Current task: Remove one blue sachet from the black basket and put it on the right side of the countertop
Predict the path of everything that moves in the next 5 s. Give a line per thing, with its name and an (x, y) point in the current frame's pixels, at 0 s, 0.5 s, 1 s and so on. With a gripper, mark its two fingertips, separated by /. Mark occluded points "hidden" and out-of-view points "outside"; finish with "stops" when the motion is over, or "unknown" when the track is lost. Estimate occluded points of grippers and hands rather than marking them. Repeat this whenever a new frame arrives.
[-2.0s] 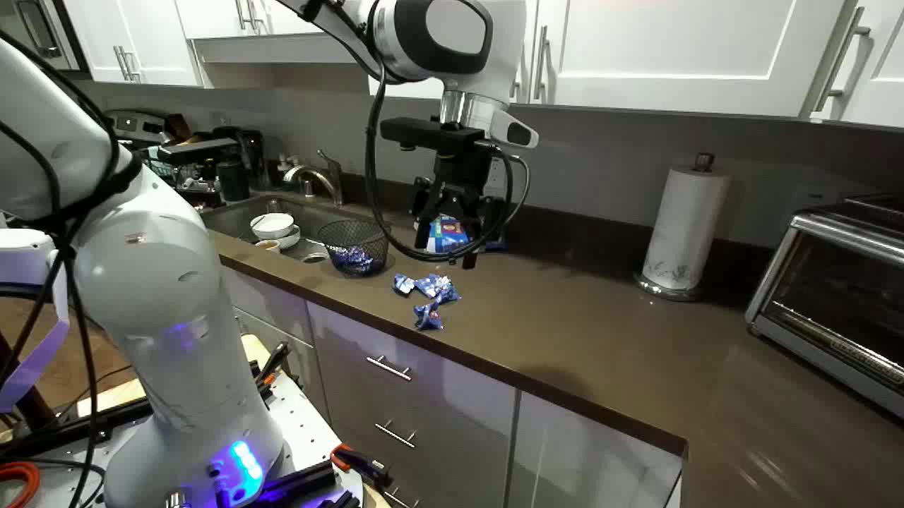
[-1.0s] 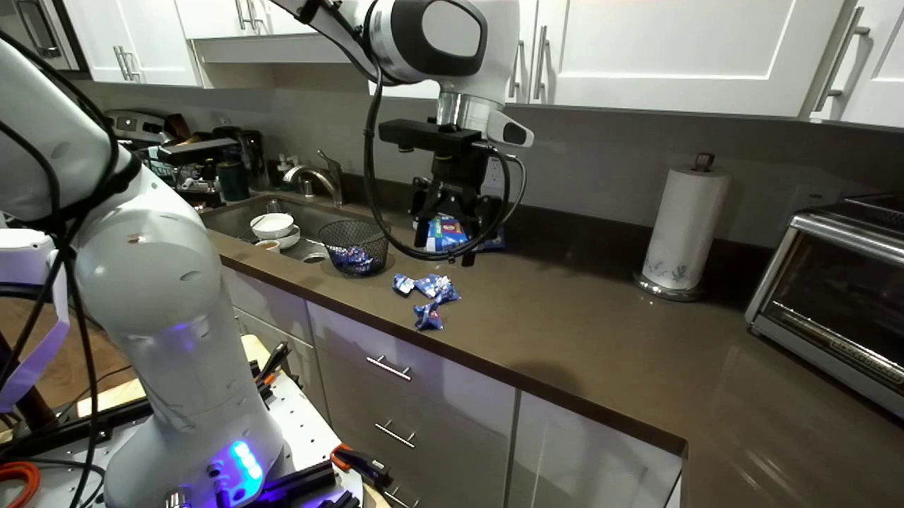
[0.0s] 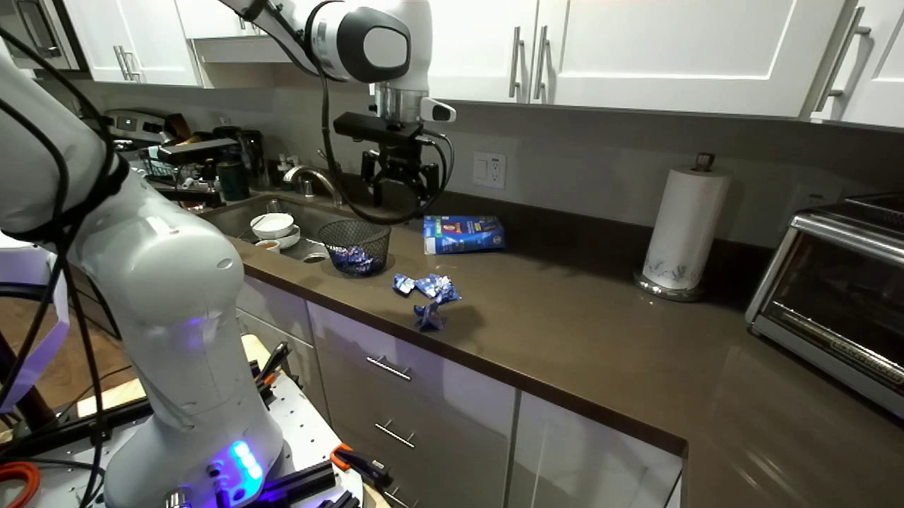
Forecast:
gripper: (418, 218)/(380, 208) (407, 188)/(371, 177) (404, 184)/(372, 171) (397, 190)/(366, 176) (382, 201)/(353, 183) (364, 216)/(335, 197) (364, 226)/(336, 209) (374, 245)/(346, 233) (378, 250)/(350, 242) (367, 255)/(337, 250) (362, 263)/(333, 261)

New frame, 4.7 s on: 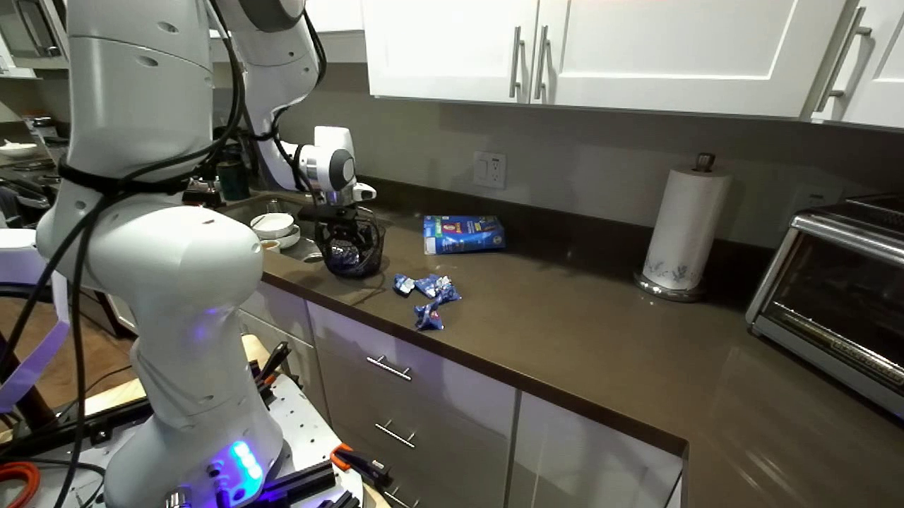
blue sachet: (359, 260) (359, 260) (360, 261) (360, 262) (353, 260) (355, 229) (364, 206) (396, 220) (426, 255) (441, 276) (445, 281)
gripper: (361, 262)/(332, 258) (364, 263)/(334, 262) (373, 266)/(353, 267) (369, 267)/(363, 268) (355, 261)/(353, 261) (347, 231)/(345, 231) (365, 200)/(364, 200) (394, 221)/(393, 221) (425, 253)/(425, 253) (442, 274)/(441, 274) (451, 271)/(434, 267)

